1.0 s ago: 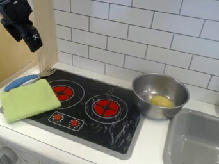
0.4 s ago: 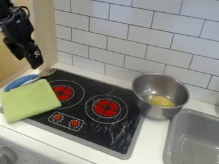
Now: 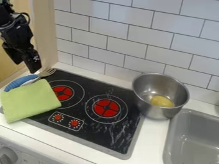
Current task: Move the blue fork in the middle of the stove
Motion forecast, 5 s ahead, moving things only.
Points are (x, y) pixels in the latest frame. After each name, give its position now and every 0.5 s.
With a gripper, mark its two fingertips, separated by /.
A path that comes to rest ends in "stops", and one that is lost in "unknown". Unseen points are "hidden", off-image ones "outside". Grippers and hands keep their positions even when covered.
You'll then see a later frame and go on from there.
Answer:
blue-handled fork: (30, 79) (30, 79) (30, 79) (30, 79) (30, 79) (30, 80) (30, 80) (37, 61) (52, 63) (67, 65) (82, 67)
green cloth: (29, 100) (29, 100) (29, 100) (30, 101) (30, 100) (31, 98) stops
black robot gripper: (35, 71)/(19, 63) (35, 75)/(19, 68) (35, 79)/(19, 72) (36, 86)/(21, 79) (35, 85)/(22, 79) (33, 83)/(25, 79) (32, 83)/(25, 79) (40, 65)/(32, 61) (54, 67)/(47, 63) (69, 70)/(62, 65) (83, 72)/(77, 67)

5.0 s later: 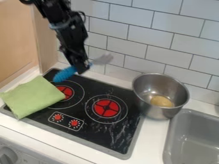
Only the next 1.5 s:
blue-handled fork: (82, 67) (90, 84) (93, 94) (94, 97)
black robot gripper: (83, 72)/(77, 67) (91, 89)/(84, 84) (94, 99)/(87, 93) (96, 104)/(84, 93)

